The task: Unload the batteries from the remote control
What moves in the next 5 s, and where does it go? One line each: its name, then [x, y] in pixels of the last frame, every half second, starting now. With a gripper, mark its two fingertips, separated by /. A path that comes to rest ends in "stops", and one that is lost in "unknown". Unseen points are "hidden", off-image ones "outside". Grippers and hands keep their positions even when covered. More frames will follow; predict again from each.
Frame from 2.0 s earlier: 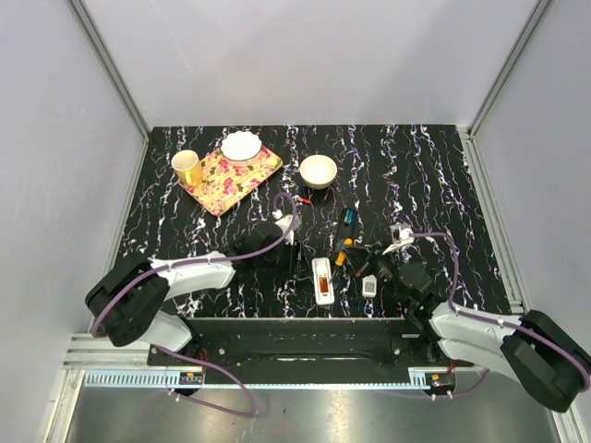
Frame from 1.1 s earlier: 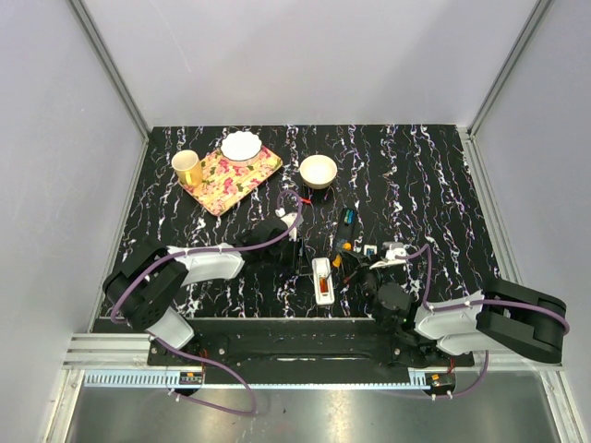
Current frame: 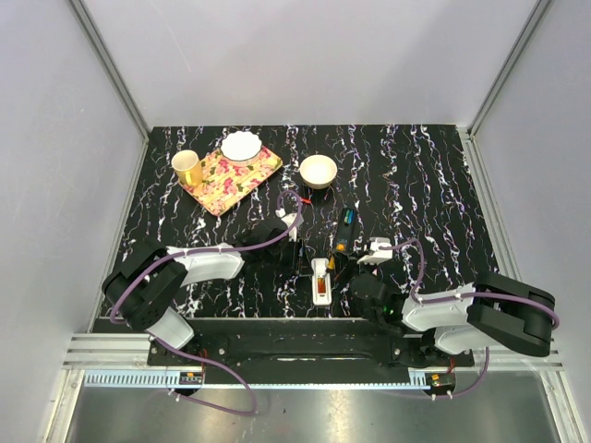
orange-handled screwdriver: [334, 259] [336, 263] [339, 264] [341, 265] [342, 265] [340, 265] [335, 264] [331, 264] [354, 248] [372, 235] [365, 240]
red-orange battery: [319, 285] [319, 286] [319, 286] [320, 286] [321, 286] [321, 286] [312, 288] [300, 292] stops
left gripper: [312, 273]/[309, 258] [311, 277]/[309, 262] [312, 284]/[312, 272] [313, 284]/[313, 272] [315, 284]/[314, 272] [315, 284]/[314, 272] [314, 285]/[313, 272] [312, 285]/[310, 272] [314, 267]/[315, 253] [319, 253]/[323, 239] [351, 260]/[353, 252]
right gripper: [334, 253]/[339, 258] [336, 256]/[341, 262] [341, 258]/[345, 263] [343, 258]/[347, 264] [343, 258]/[348, 264] [342, 258]/[346, 263] [337, 257]/[342, 262] [333, 256]/[337, 261] [354, 241]/[359, 246] [371, 229]/[377, 234] [364, 233]/[369, 239]

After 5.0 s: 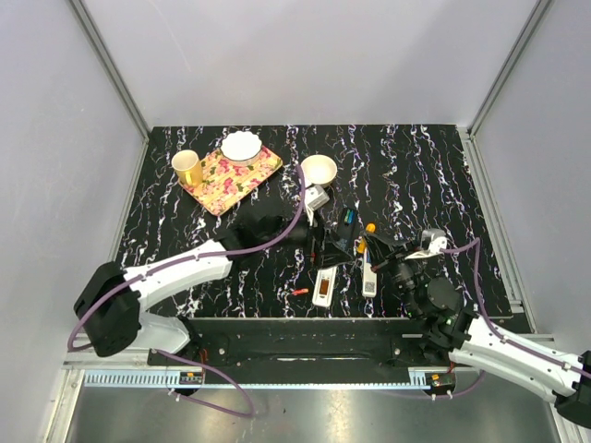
orange-handled screwdriver: [365, 240] [360, 239] [331, 228] [307, 236] [307, 237] [309, 237] [329, 229] [383, 219] [426, 221] [438, 224] [435, 226]
left gripper: [351, 260]/[353, 252] [356, 258]/[355, 248] [334, 246]/[332, 237] [313, 256]/[308, 245] [313, 257]/[308, 246] [315, 257]/[310, 246] [313, 253]/[312, 244] [327, 258]/[334, 248] [364, 282]/[376, 267] [367, 296]/[384, 285] [359, 295]/[375, 284]
right gripper: [364, 234]/[369, 239] [357, 235]/[363, 240] [336, 240]/[351, 229] [310, 243]/[317, 227] [307, 239]/[314, 230] [304, 235]/[310, 233] [325, 225]/[332, 227] [383, 212]/[389, 220] [427, 214]/[431, 223] [440, 217]/[444, 226] [437, 219]/[441, 228]

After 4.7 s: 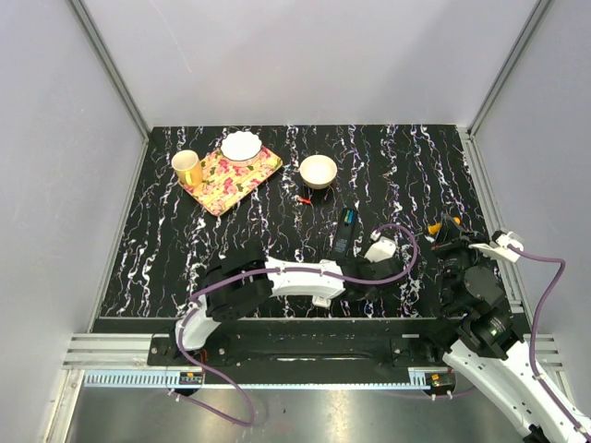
orange-handled screwdriver: [441, 225] [430, 227] [393, 237] [373, 241] [359, 244] [348, 245] [348, 243] [344, 245] [341, 247] stops
left gripper: [368, 299]/[386, 290] [352, 291]/[366, 279] [331, 303]/[347, 288] [312, 308]/[328, 295] [307, 312]/[322, 297] [301, 313]/[316, 297] [299, 311]/[313, 295] [298, 309]/[312, 293] stops
right gripper: [443, 218]/[447, 227] [431, 220]/[435, 229] [392, 231]/[398, 236] [373, 235]/[379, 240] [358, 238]/[364, 243] [346, 239]/[353, 244] [345, 237]/[352, 242] [340, 240]/[348, 244] [338, 242]/[345, 245] stops

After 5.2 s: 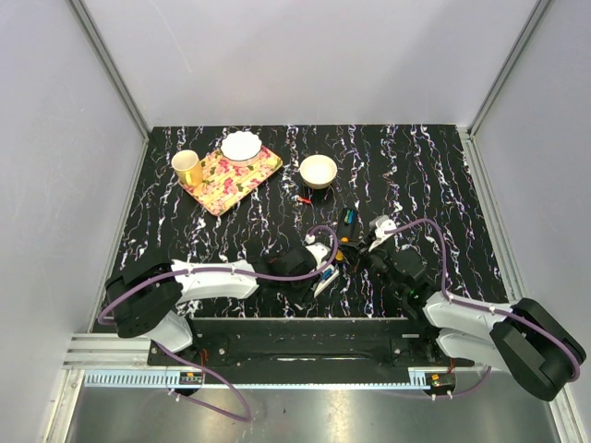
orange-handled screwdriver: [341, 250] [337, 248] [339, 246] [344, 243] [344, 239] [342, 236] [340, 240] [340, 243] [346, 241] [351, 241] [355, 240]
slim white remote: [319, 287] [319, 287] [319, 286] [319, 286] [320, 286] [320, 286] [326, 281] [331, 278] [331, 278] hidden hidden
blue-black battery: [329, 276] [329, 275] [329, 274] [331, 273] [331, 273] [331, 274] [337, 269] [348, 281] [354, 293] stops
blue-black battery: [326, 274] [326, 273] [326, 272] [328, 271] [328, 271] [329, 271] [333, 267] [337, 264] [337, 264] hidden hidden
left gripper: [300, 305]/[314, 290] [300, 305]/[314, 290] [301, 304]/[315, 288] [306, 302]/[319, 285] [306, 302]/[319, 285] [307, 301]/[320, 285] [314, 298]/[326, 282] [319, 295]/[330, 279] [320, 298]/[332, 281] [324, 304]/[336, 286] [327, 309]/[340, 291]
right gripper: [338, 245]/[345, 248] [336, 243]/[343, 246] [336, 241]/[344, 244] [342, 235]/[348, 240] [341, 230]/[348, 235] [340, 227]/[347, 232] [338, 231]/[344, 236] [338, 233]/[345, 238] [344, 231]/[350, 235] [349, 230]/[356, 235] [353, 229]/[360, 234]

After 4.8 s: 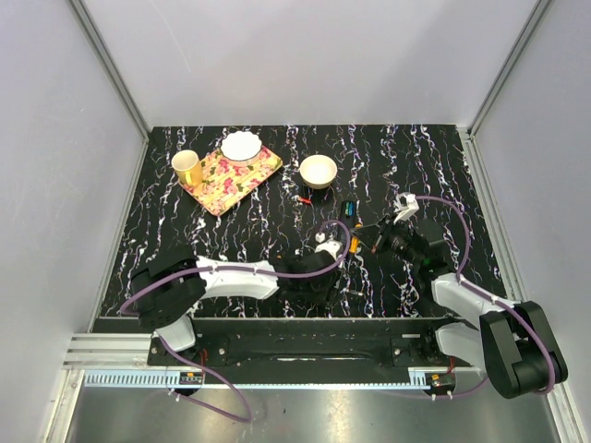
orange-handled screwdriver: [355, 240] [356, 239] [352, 234] [354, 236] [352, 237] [350, 237] [348, 237] [346, 237] [345, 237] [343, 237] [340, 240]
left gripper: [326, 307]/[339, 289] [329, 312]/[342, 293] [321, 289]/[323, 272] [329, 294]/[327, 278] [328, 289]/[326, 275] [326, 284]/[324, 271] [325, 280]/[323, 269] [325, 276]/[324, 265] stops
right gripper: [353, 230]/[359, 234] [353, 229]/[360, 234] [349, 224]/[356, 230] [353, 228]/[359, 233] [351, 229]/[357, 233] [349, 229]/[355, 234] [347, 229]/[353, 234] [345, 229]/[352, 234] [344, 229]/[352, 234] [341, 230]/[349, 234] [338, 233]/[345, 237]

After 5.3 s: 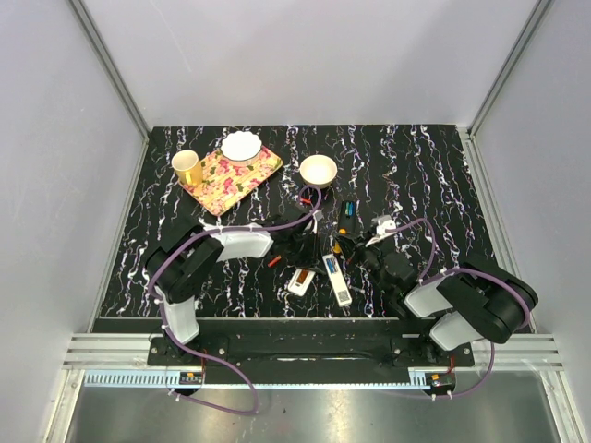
orange-handled screwdriver: [338, 243] [339, 242] [340, 239] [340, 238] [340, 237] [345, 228] [354, 213] [383, 214] [412, 218] [406, 219] [388, 220]
slim white remote: [337, 280] [337, 280] [337, 280] [337, 280] [337, 281] [329, 285] [325, 288] stops
black remote: [346, 228] [346, 228] [346, 228] [346, 228] [346, 228] [346, 228] [346, 228] [346, 228] [346, 228] [342, 222] [316, 196]
left gripper: [326, 274]/[322, 261] [326, 274]/[322, 261] [326, 273]/[322, 261] [327, 272]/[323, 260] [328, 271]/[325, 260] [323, 260]/[327, 249] [316, 245]/[329, 233] [326, 239]/[345, 233] [339, 234]/[362, 236] [330, 229]/[352, 229] [295, 220]/[316, 210]
right gripper: [336, 236]/[344, 240] [337, 235]/[344, 239] [338, 231]/[345, 235] [338, 230]/[345, 233] [338, 228]/[345, 232] [343, 219]/[350, 224] [353, 204]/[359, 209] [382, 205]/[388, 212] [412, 210]/[418, 217] [406, 211]/[412, 217] [385, 212]/[392, 218]

